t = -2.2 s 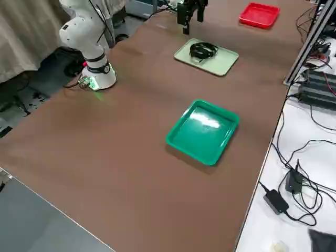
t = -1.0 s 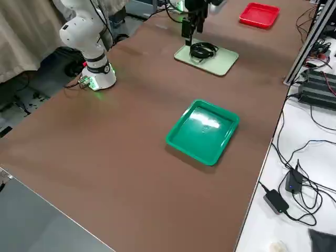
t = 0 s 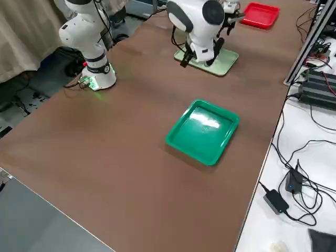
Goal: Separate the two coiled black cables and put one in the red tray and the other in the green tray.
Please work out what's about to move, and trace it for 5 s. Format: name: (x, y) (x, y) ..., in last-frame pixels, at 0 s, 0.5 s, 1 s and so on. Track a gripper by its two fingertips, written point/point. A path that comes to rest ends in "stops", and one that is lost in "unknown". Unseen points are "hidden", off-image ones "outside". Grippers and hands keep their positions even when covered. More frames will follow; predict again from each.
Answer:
coiled black cable: hidden hidden hidden hidden hidden (211, 42) (212, 33) (212, 23) stops
left gripper: (186, 59)/(197, 46) (186, 65)/(196, 52) (189, 61)/(196, 52) (191, 59)/(195, 53) (192, 57)/(194, 54) (198, 49)/(200, 47) (201, 41)/(202, 39) (202, 35)/(203, 33) (201, 34)/(203, 32) stops
right gripper: (212, 42)/(222, 31) (211, 54)/(219, 45) (211, 53)/(218, 47) (212, 52)/(216, 48) (212, 52)/(215, 50) (218, 43)/(220, 42) (220, 31)/(223, 29) (222, 20)/(224, 18) (223, 19)/(225, 17) stops

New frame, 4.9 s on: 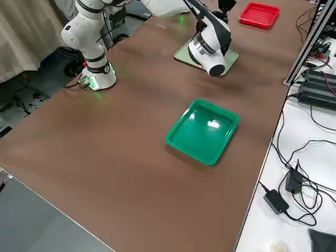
coiled black cable: (213, 21) (213, 21) (214, 21) (214, 21) (225, 21) (242, 20) (252, 14) (259, 7) (263, 6) (261, 13) (261, 15)
left gripper: (201, 31)/(202, 29) (201, 31)/(202, 29) (200, 34)/(202, 32) (199, 39)/(200, 37) (197, 54)/(198, 51) (194, 74)/(195, 72) (193, 92)/(194, 90) (192, 110)/(194, 107) (190, 125)/(195, 117) (185, 136)/(197, 117) (190, 100)/(203, 79)
right gripper: (224, 17)/(226, 16) (224, 17)/(226, 15) (224, 17)/(226, 15) (224, 17)/(226, 16) (233, 14)/(235, 13) (249, 9)/(251, 8) outside outside outside outside outside

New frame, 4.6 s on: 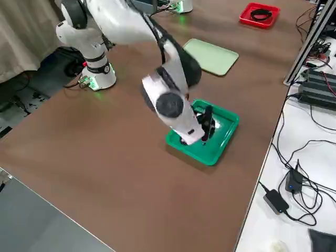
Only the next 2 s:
left gripper: (184, 138)/(197, 117) (191, 90)/(204, 70) (192, 54)/(206, 37) (190, 39)/(205, 24) (186, 34)/(203, 20)

